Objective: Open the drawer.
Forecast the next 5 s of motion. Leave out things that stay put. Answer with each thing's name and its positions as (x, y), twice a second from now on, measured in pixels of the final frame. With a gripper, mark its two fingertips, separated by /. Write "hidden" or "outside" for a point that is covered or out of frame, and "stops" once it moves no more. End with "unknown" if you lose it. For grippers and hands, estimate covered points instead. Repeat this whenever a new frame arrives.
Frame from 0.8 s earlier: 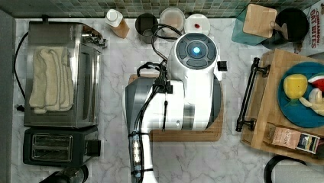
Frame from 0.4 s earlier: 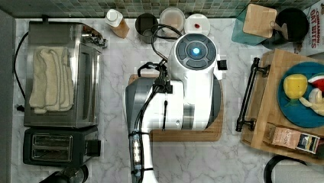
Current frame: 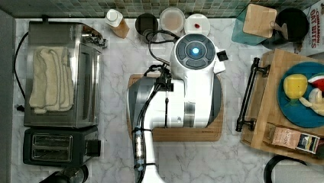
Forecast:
gripper: (196, 86)/(173, 74) (218, 76)/(193, 71) (246, 78)/(223, 71) (262, 88)/(239, 79) (259, 92)/(238, 84) (255, 92)/(234, 86) (254, 90)/(233, 84) (256, 89)/(235, 81) (254, 89)/(234, 81) stops

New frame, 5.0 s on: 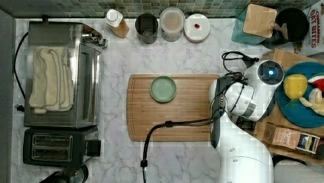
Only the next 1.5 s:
wooden drawer with black handle: (280, 104) (271, 102) (254, 97) (236, 93)
gripper: (252, 89)/(234, 80) (243, 85)/(227, 73) (215, 79)/(199, 68) (199, 75)/(181, 65)

